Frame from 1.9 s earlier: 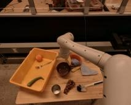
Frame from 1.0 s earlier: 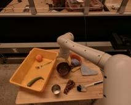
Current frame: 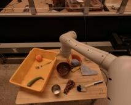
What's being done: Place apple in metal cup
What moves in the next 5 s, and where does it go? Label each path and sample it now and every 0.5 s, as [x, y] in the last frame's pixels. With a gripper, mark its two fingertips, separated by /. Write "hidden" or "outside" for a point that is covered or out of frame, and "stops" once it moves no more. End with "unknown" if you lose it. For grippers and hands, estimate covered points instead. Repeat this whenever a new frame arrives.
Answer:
robot's right gripper: [69, 62]/[57, 57] [65, 52]/[52, 46] [53, 50]/[40, 43] [51, 50]/[38, 43] [48, 52]/[34, 47] [41, 57]/[27, 54] [44, 57]/[31, 54] [45, 58]/[32, 55] [45, 60]/[34, 56] [45, 61]/[34, 57] [44, 61]/[35, 58]

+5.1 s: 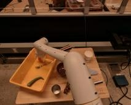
red-orange apple: [40, 59] [41, 59] [41, 59] [42, 59] [42, 59] [42, 58] [43, 58] [45, 59] [49, 61] [49, 62] [52, 69]
robot's right gripper: [44, 61]/[35, 58] [44, 60]/[35, 57] [44, 60]/[36, 57] [45, 60]/[37, 58] [43, 59]/[40, 58] [43, 58]/[39, 57] [43, 59]/[39, 58] [47, 60]/[39, 59] [52, 63]/[43, 62] [52, 63]/[43, 62] [55, 69]/[46, 69]

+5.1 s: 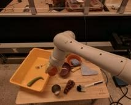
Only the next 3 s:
red-orange apple: [53, 71] [55, 83] [56, 84] [56, 85] [56, 85] [56, 86] [55, 87]
robot's right gripper: [56, 72]/[47, 71] [59, 84]/[49, 84] [59, 85]/[50, 85] [59, 85]/[50, 85] [59, 85]/[50, 86] [59, 86]/[50, 87] [63, 86]/[47, 87]

